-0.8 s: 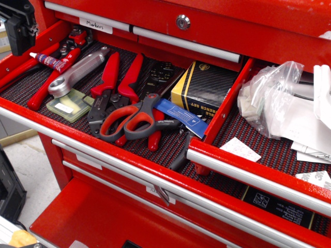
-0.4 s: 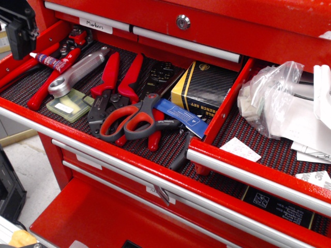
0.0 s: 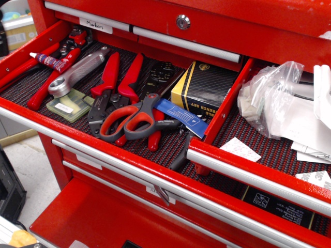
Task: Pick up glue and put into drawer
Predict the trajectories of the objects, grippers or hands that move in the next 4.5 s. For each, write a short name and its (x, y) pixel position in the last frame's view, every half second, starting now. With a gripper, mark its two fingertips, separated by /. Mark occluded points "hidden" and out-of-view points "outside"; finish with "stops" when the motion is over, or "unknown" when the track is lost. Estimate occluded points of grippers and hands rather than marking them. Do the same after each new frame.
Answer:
glue tube with white cap: (50, 61) (50, 61) (50, 61) (50, 61) (51, 58) (52, 53) (74, 46) (136, 40) (230, 52) (233, 131)
black robot gripper: outside outside (38, 64)/(50, 40) (44, 72)/(55, 50) (49, 69)/(57, 52) (53, 64)/(59, 51) (80, 56)/(81, 48) (148, 51)/(140, 44) (240, 65)/(219, 58) (283, 74)/(242, 61)

